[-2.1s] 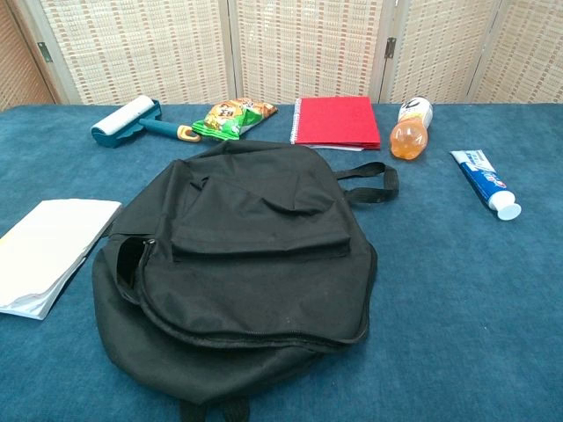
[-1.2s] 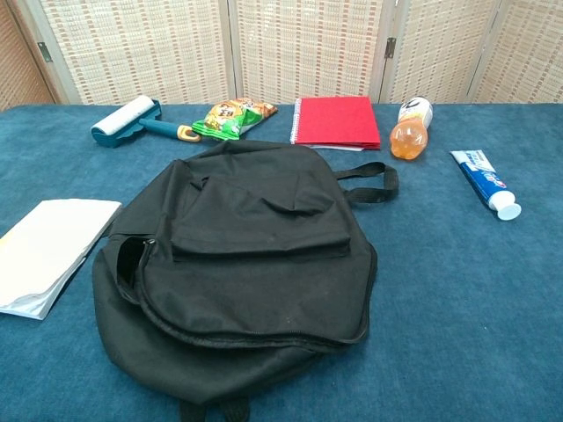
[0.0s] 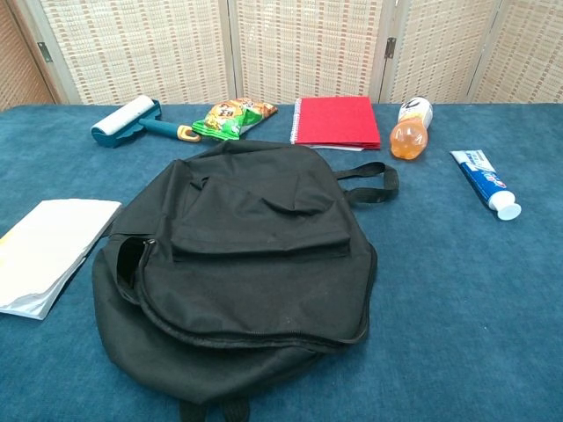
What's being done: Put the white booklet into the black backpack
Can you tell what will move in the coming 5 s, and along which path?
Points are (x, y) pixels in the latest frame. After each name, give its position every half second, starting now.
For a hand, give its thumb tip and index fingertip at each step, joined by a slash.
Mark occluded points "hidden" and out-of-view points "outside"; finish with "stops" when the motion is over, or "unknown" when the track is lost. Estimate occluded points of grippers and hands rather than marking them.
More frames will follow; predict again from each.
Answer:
white booklet: (42, 254) (58, 251) (61, 251) (61, 251) (62, 248) (62, 247) (65, 244) (67, 238) (68, 230) (64, 219) (56, 219)
left robot hand: outside (0, 295)/(27, 216) (0, 295)/(21, 210) (0, 305)/(26, 231) (0, 308)/(34, 238) (0, 306)/(41, 238) (3, 303)/(44, 241) (17, 293)/(54, 244) (34, 268)/(63, 229) (41, 247)/(59, 223) (30, 233)/(40, 221)

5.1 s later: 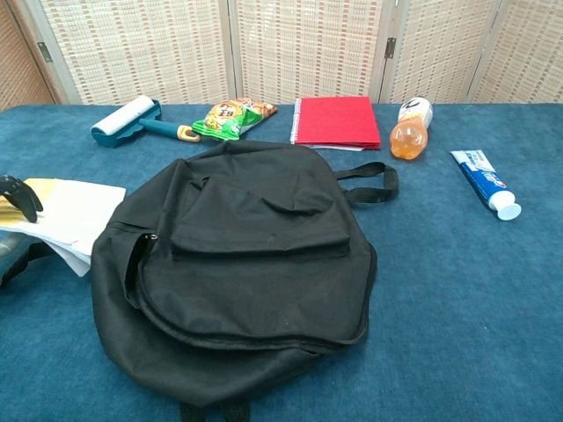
white booklet: (54, 220) (37, 205) (18, 180) (9, 168) (3, 160) (2, 151) (2, 134) (27, 134) (60, 146) (87, 164) (93, 188)
black backpack: (234, 270) (234, 269) (234, 269) (234, 269) (233, 269) (232, 269) (230, 267) (227, 261) (224, 255) stops
left robot hand: (27, 230)/(35, 221) (11, 215)/(17, 208) outside outside outside outside outside outside outside (1, 147)/(43, 99) (5, 172)/(46, 129)
right robot hand: outside outside outside (418, 338)/(354, 265) (335, 332)/(292, 286) (304, 300)/(289, 289) (281, 229)/(269, 212) (251, 158)/(250, 146) (230, 128)/(231, 118) (215, 113)/(217, 104) (219, 116)/(220, 106)

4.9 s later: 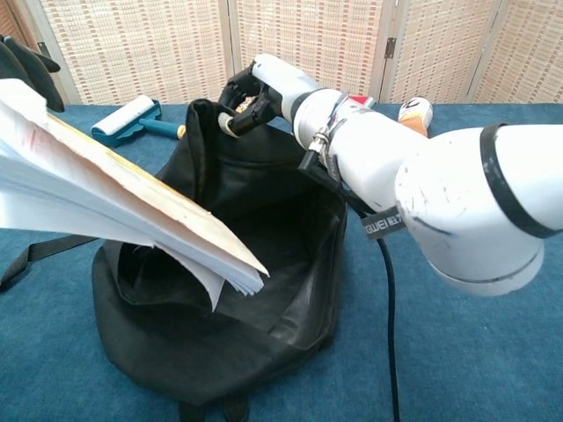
white booklet: (92, 187) (95, 193) (115, 191) (119, 196) (162, 225) (202, 251) (176, 245) (211, 256) (205, 240) (203, 230) (203, 224)
black backpack: (223, 254) (222, 251) (216, 238) (211, 231) (216, 233) (218, 244) (219, 249) (213, 236) (212, 233) (206, 234) (201, 234)
left robot hand: (4, 171)/(46, 127) (9, 176)/(49, 136) (47, 180)/(70, 148) (74, 190)/(66, 176) (133, 225)/(134, 201) (172, 260)/(179, 244) (144, 252)/(150, 234) (182, 266)/(188, 251) (181, 253)/(188, 238) (182, 247)/(190, 232) (186, 243)/(193, 227)
right robot hand: (221, 116)/(222, 106) (212, 117)/(214, 106) (211, 91)/(212, 82) (201, 78)/(201, 69) (202, 79)/(203, 69) (206, 83)/(203, 73) (212, 107)/(214, 98) (186, 76)/(188, 67) (195, 70)/(195, 60) (189, 76)/(189, 67) (187, 87)/(187, 77)

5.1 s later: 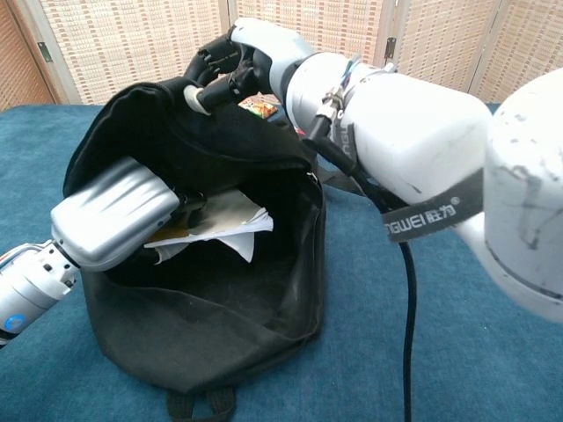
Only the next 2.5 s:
white booklet: (203, 223) (209, 228) (208, 236) (209, 240) hidden hidden
black backpack: (200, 234) (203, 236) (205, 236) (208, 250) (212, 260) (215, 261)
left robot hand: (187, 243)/(194, 226) (180, 273)/(215, 207) (133, 257)/(155, 177) (50, 195)/(53, 120) outside outside
right robot hand: (186, 90)/(186, 79) (195, 95)/(196, 84) (208, 101)/(209, 90) (217, 123)/(216, 113) (249, 201)/(204, 139) (354, 219)/(297, 121)

